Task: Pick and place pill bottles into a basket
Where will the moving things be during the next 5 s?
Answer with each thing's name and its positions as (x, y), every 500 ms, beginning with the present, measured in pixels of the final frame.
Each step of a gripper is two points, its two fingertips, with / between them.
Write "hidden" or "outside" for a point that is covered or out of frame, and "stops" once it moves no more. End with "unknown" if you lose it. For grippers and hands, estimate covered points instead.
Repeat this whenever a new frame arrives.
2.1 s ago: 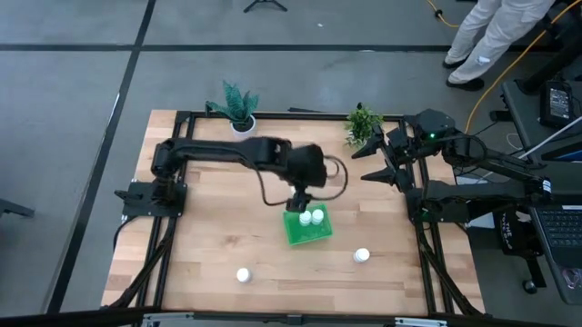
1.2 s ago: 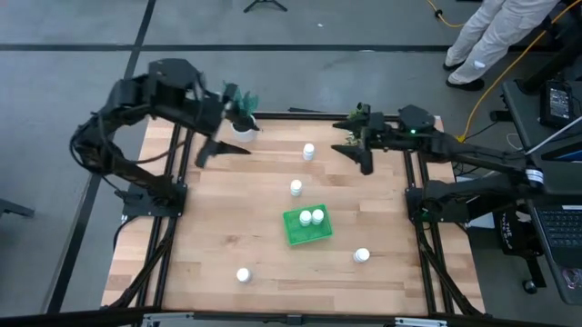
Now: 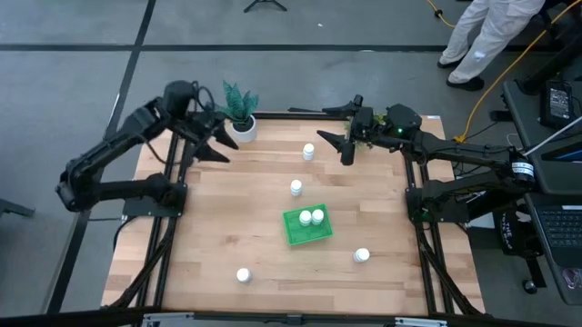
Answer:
robot's left gripper: (238, 150)/(230, 161) (264, 145)/(263, 156) (259, 131)/(259, 143) stops
robot's right gripper: (317, 131)/(322, 110) (317, 132)/(322, 111) (316, 138)/(321, 118) (321, 136)/(328, 120) (315, 146)/(322, 132) (309, 151)/(315, 137) (305, 153)/(311, 140) (304, 154)/(309, 141) (305, 155)/(310, 141) (306, 153)/(310, 144) (306, 153)/(308, 147)

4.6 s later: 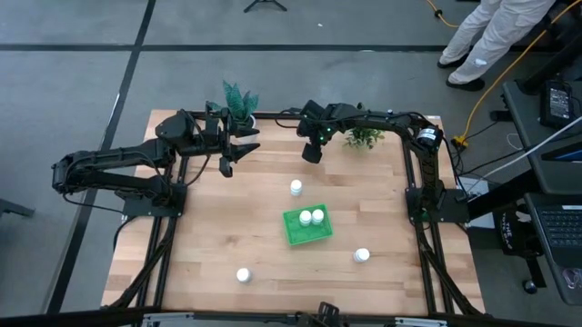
white pill bottle: hidden hidden (300, 153) (290, 166) hidden hidden hidden hidden hidden hidden hidden
robot's left gripper: (259, 132)/(259, 143) (259, 132)/(259, 143) (247, 127)/(248, 139) (232, 129)/(233, 142) (231, 132)/(232, 145) (224, 131)/(225, 143) (220, 132)/(221, 145) stops
robot's right gripper: (306, 152)/(310, 144) (306, 155)/(308, 148) (298, 155)/(300, 147) (289, 184)/(290, 174) (288, 206)/(289, 195) (285, 215)/(285, 204) (287, 219)/(288, 209) (290, 227)/(292, 217) (289, 228)/(290, 219) (284, 225)/(285, 216) (281, 223)/(283, 213)

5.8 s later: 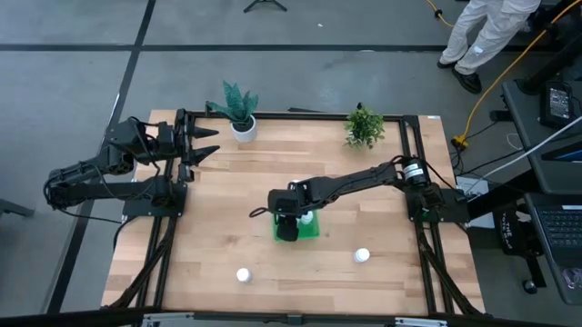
robot's left gripper: (220, 133)/(220, 146) (220, 132)/(220, 146) (220, 133)/(221, 146) (223, 143)/(221, 156) (241, 150)/(239, 162) (235, 132)/(236, 145) stops
robot's right gripper: (281, 222)/(283, 213) (278, 225)/(282, 209) (271, 214)/(276, 194) (293, 184)/(303, 160) (318, 166)/(328, 144) (301, 175)/(304, 156) (296, 177)/(300, 159) (295, 190)/(300, 173) (291, 195)/(297, 177) stops

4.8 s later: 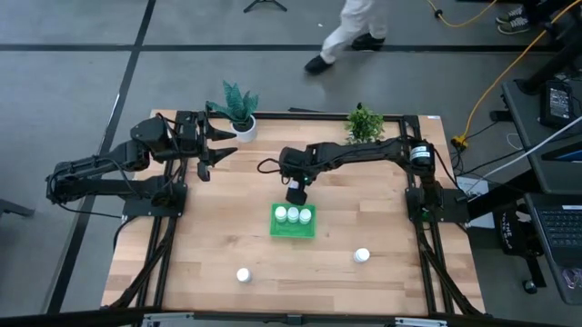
robot's left gripper: (236, 136)/(237, 148) (236, 136)/(237, 148) (237, 136)/(237, 148) (237, 136)/(237, 148) (237, 136)/(237, 148) (225, 126)/(229, 138) (228, 136)/(230, 148) (228, 140)/(230, 152) stops
robot's right gripper: (290, 197)/(296, 180) (291, 199)/(297, 182) (293, 195)/(298, 182) (288, 189)/(291, 181) (288, 187)/(290, 177) (288, 208)/(288, 197) (288, 222)/(290, 211) (298, 234)/(300, 223) (299, 239)/(301, 228) stops

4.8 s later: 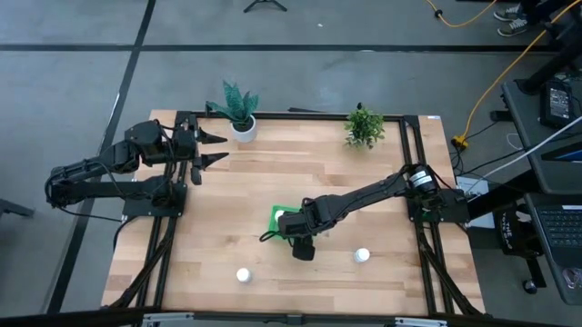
white pill bottle: (361, 255) (361, 255) hidden hidden hidden hidden hidden hidden hidden (313, 220) (287, 223)
robot's right gripper: (299, 242)/(302, 227) (299, 243)/(302, 226) (336, 248)/(342, 230) (355, 259)/(365, 245) (358, 259)/(370, 247) (353, 254)/(369, 241) (351, 262)/(368, 251) (357, 262)/(367, 255) (344, 256)/(351, 250) (315, 227)/(319, 219) (294, 230)/(297, 221)

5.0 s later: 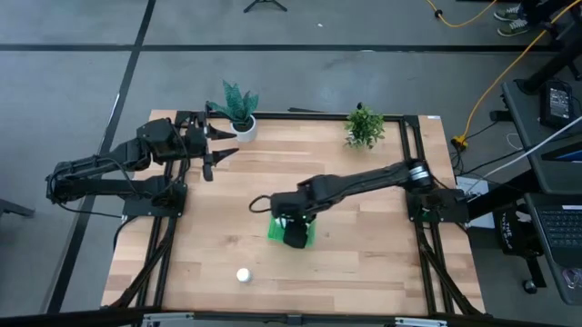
white pill bottle: (287, 223) (285, 227) hidden hidden hidden hidden hidden hidden (292, 233) stops
robot's left gripper: (237, 136)/(239, 148) (237, 138)/(238, 150) (237, 138)/(238, 151) (237, 138)/(238, 150) (235, 139)/(236, 151) (235, 139)/(236, 151) (235, 139)/(236, 151) (235, 139)/(236, 151) (231, 131)/(233, 144) (226, 152)/(225, 165) (228, 175)/(224, 188)
robot's right gripper: (294, 230)/(297, 221) (288, 234)/(291, 225) (288, 238)/(291, 228) (291, 238)/(294, 229) (293, 237)/(295, 228) (298, 240)/(300, 231) (297, 243)/(301, 231) (290, 235)/(294, 222) (272, 237)/(270, 222) (268, 209)/(270, 193) (311, 181)/(313, 164)

